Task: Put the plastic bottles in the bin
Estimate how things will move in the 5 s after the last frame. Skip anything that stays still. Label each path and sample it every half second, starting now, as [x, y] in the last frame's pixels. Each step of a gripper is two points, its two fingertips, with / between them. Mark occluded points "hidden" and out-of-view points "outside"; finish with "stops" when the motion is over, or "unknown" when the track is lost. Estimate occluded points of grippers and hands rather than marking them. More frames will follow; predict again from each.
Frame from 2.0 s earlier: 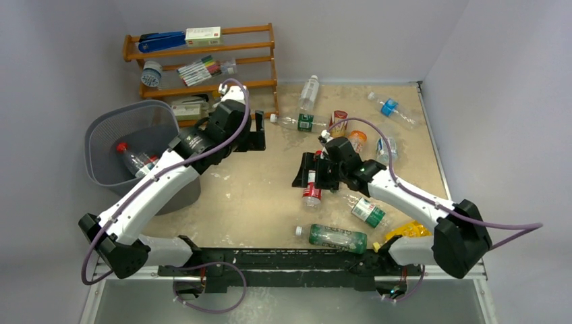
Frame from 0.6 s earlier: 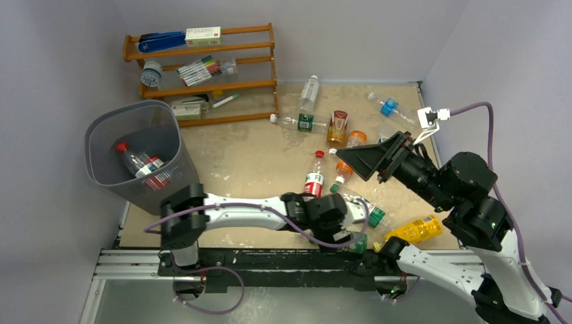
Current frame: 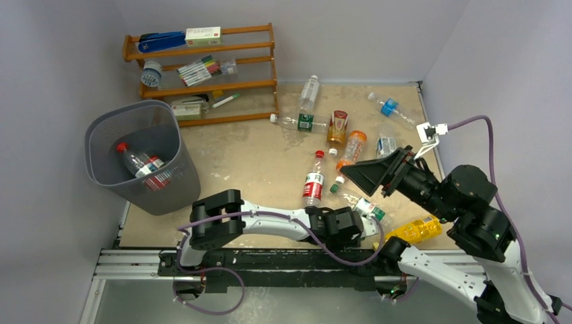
green tea bottle with white cap: hidden hidden hidden hidden [114, 75] hidden hidden hidden [161, 158] stops
red-label water bottle: [314, 182] [314, 182] [314, 182] [314, 182] [314, 182] [313, 181] [313, 180] [312, 179] [312, 172] [307, 161] [299, 163]
robot's left gripper: [333, 223]/[337, 242] [326, 211]/[331, 223] [263, 117]/[275, 124] [172, 77]/[189, 76] [119, 104]/[144, 91] [130, 109]/[158, 95] [195, 110]/[222, 101] [222, 130]/[247, 123] [249, 143]/[275, 139] [264, 145]/[287, 140] [281, 145]/[303, 139]
robot's right gripper: [339, 165]/[353, 161] [336, 167]/[350, 163] [333, 166]/[346, 162] [327, 171]/[341, 167] [319, 178]/[334, 174] [302, 176]/[323, 176] [297, 191]/[322, 193] [297, 201]/[321, 202] [300, 199]/[316, 200] [300, 191]/[315, 188] [297, 196]/[309, 189]

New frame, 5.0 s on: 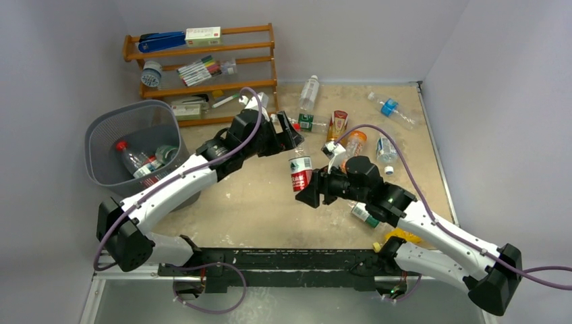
red-label water bottle: [299, 163] [299, 161] [286, 143] [206, 108] [150, 109] [132, 120] [146, 149] [150, 158] hidden [148, 156] [148, 156]
robot's left gripper: [281, 145]/[302, 139] [293, 148]/[304, 146] [279, 125]/[292, 123] [187, 85]/[204, 78] [103, 98]/[121, 86] [110, 121]/[125, 112] [103, 122]/[135, 106] [170, 107]/[202, 96] [197, 130]/[226, 122] [199, 131]/[228, 124] [215, 134]/[241, 128]
robot's right gripper: [297, 196]/[309, 189] [295, 194]/[308, 186] [297, 194]/[314, 183] [299, 197]/[317, 185] [299, 197]/[318, 186] [300, 197]/[319, 187] [301, 190]/[323, 185] [326, 166]/[351, 171] [334, 162]/[358, 169] [336, 160]/[354, 166] [343, 154]/[357, 159]

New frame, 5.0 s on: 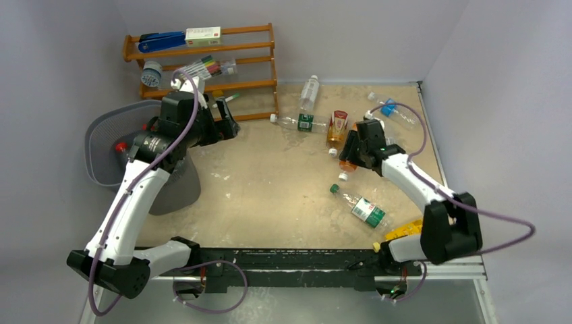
orange-label bottle: [352, 150] [332, 132] [300, 144] [281, 147] [271, 151] [199, 116] [152, 136] [139, 154] [134, 158] stops
robot's left gripper: [212, 134]/[239, 127] [247, 134]/[266, 125] [265, 132]/[282, 124] [261, 137]/[282, 130] [258, 132]/[274, 128] [165, 79]/[188, 71] [96, 104]/[120, 92] [96, 128]/[129, 114] [113, 118]/[147, 101] [159, 113]/[188, 99] [186, 121]/[214, 111]
robot's right gripper: [342, 156]/[356, 161] [324, 147]/[335, 144] [298, 162]/[305, 156] [279, 164]/[286, 158] [272, 170]/[281, 161] [282, 169]/[296, 158] [288, 174]/[305, 165] [295, 173]/[317, 167] [329, 152]/[354, 155] [327, 138]/[351, 141] [329, 139]/[345, 140]

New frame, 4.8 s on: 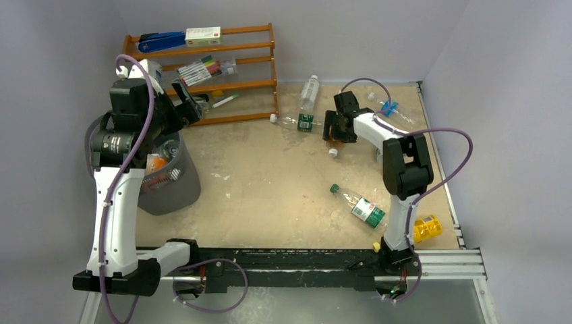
amber bottle with red and gold label: [337, 132] [344, 122] [337, 124] [314, 142] [312, 151] [313, 159] [306, 153] [266, 117] [190, 98] [147, 106] [152, 121]
robot's left gripper: [174, 120]/[202, 108] [199, 121]/[227, 112] [245, 128]/[269, 120] [287, 139]/[312, 134] [293, 144]/[317, 141] [308, 153]/[323, 153] [300, 148]/[316, 148] [255, 112]/[272, 110] [161, 88]/[182, 78] [132, 108]/[153, 97] [120, 120]/[136, 109]
robot's right gripper: [327, 139]/[345, 141] [336, 142]/[352, 144] [328, 131]/[343, 129] [309, 155]/[320, 149] [306, 166]/[316, 159] [310, 178]/[321, 172] [308, 179]/[321, 170] [308, 181]/[322, 172] [307, 184]/[320, 177] [305, 186]/[319, 179] [308, 190]/[321, 182]

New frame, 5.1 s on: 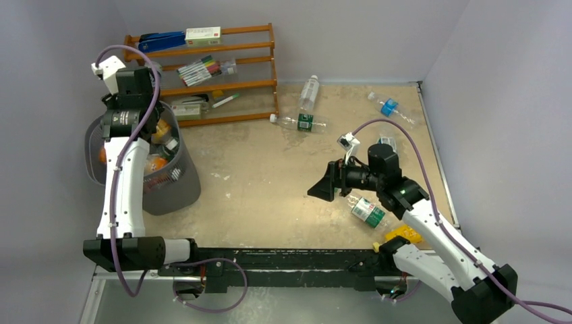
orange-label bottle: [133, 158] [133, 158] [133, 158] [133, 158] [133, 158] [126, 146] [128, 124] [142, 115] [147, 116] [152, 116] [167, 112]
amber bottle with red and gold label: [156, 125] [162, 128] [150, 136] [144, 139] [145, 139] [143, 128] hidden hidden hidden hidden [189, 98]
gray mesh bin: [143, 157] [143, 157] [143, 157] [143, 157] [143, 157] [138, 147] [132, 137] [149, 124] [155, 121] [161, 120] [173, 118]
robot's left gripper: [132, 117]/[147, 107] [145, 118]/[168, 104] [124, 120]/[149, 102] [114, 116]/[138, 97] [139, 105]/[160, 88] [155, 98]/[164, 91] [167, 92]/[168, 91] [184, 82]/[185, 81] [186, 79]/[187, 77] [187, 75]/[188, 72] [205, 71]/[215, 52]
robot's right gripper: [308, 191]/[321, 183] [306, 190]/[319, 183] [305, 190]/[319, 183] [304, 189]/[318, 182] [303, 188]/[317, 182] [301, 187]/[315, 181] [301, 190]/[314, 184] [301, 190]/[314, 184] [302, 190]/[315, 184] [304, 188]/[319, 182] [309, 178]/[330, 174]

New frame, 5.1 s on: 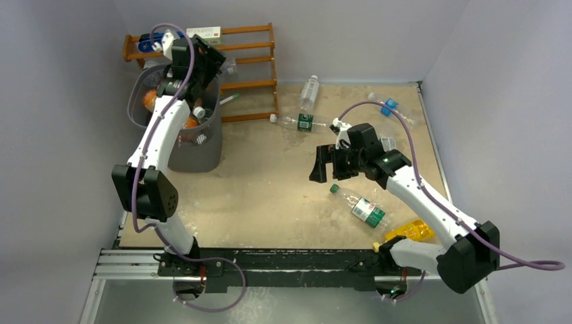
robot's left gripper: [212, 73]/[224, 55] [200, 85]/[217, 69] [192, 91]/[211, 75] [189, 87]/[210, 71] [190, 92]/[211, 76] [192, 99]/[214, 85] [193, 102]/[216, 89] [198, 103]/[221, 91] [203, 104]/[227, 92] [208, 103]/[232, 93] [209, 102]/[233, 92]
robot's right gripper: [311, 177]/[332, 173] [316, 188]/[339, 184] [318, 191]/[342, 186] [323, 194]/[340, 190] [315, 166]/[325, 163] [310, 183]/[330, 173] [313, 190]/[332, 179] [318, 191]/[337, 183] [317, 175]/[340, 170] [316, 184]/[338, 179] [321, 195]/[343, 192]

